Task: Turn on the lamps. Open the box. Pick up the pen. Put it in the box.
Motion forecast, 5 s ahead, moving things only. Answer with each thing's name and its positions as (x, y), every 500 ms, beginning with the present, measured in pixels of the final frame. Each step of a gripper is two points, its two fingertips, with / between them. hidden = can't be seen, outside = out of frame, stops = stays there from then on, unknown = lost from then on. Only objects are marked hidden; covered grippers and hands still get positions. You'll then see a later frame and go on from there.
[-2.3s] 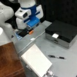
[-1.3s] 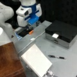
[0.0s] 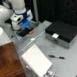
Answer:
gripper: (22, 31)/(28, 26) (22, 31)/(28, 26) (24, 32)/(29, 27) (27, 33)/(28, 31) (28, 35)/(28, 35) (29, 37)/(29, 37) (30, 38)/(30, 38) (30, 41)/(30, 41) stops

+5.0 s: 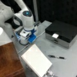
gripper: (31, 41)/(31, 41) (28, 37)/(28, 37) (28, 37)/(28, 37) (30, 36)/(30, 36) (31, 38)/(31, 38) (32, 39)/(32, 39) (33, 41)/(33, 41) (33, 41)/(34, 41) (33, 39)/(33, 39) (32, 36)/(32, 36) (32, 34)/(32, 34)

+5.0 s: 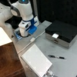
gripper: (32, 34)/(32, 34) (34, 32)/(34, 32) (33, 33)/(36, 30) (33, 32)/(39, 27) (36, 30)/(43, 24) (42, 31)/(49, 25) (45, 34)/(52, 26) (49, 37)/(56, 29) (51, 39)/(57, 31) (51, 39)/(56, 31) (51, 40)/(55, 31)

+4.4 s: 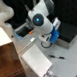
gripper: (51, 39)/(57, 31) (51, 40)/(55, 31) (52, 40)/(56, 31) (54, 40)/(57, 32) (54, 41)/(57, 32) (54, 41)/(57, 32) (54, 40)/(56, 33) (56, 35)/(56, 34) (56, 35)/(56, 34) (56, 35)/(56, 34) (56, 33)/(57, 33)

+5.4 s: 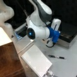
black box lid with white tab: (63, 27) (64, 23) (66, 20) (67, 18) (68, 17) (68, 16) (69, 15) (69, 14) stops
gripper: (58, 32)/(58, 32) (60, 26)/(60, 25) (63, 20)/(63, 19) (66, 15)/(66, 14) (68, 12)/(68, 11) (69, 9)/(70, 9) (68, 12)/(70, 7) (67, 13)/(71, 3) (67, 13)/(71, 3) (67, 13)/(72, 3) (63, 16)/(68, 7)

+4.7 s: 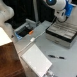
gripper: (67, 13)/(71, 3) (60, 20)/(65, 10) (56, 24)/(60, 15) (53, 27)/(57, 19) (50, 31)/(54, 24) (50, 38)/(52, 32) (54, 42)/(52, 35) (58, 44)/(53, 37) (58, 45)/(53, 39) (58, 49)/(53, 42) (58, 54)/(54, 46)

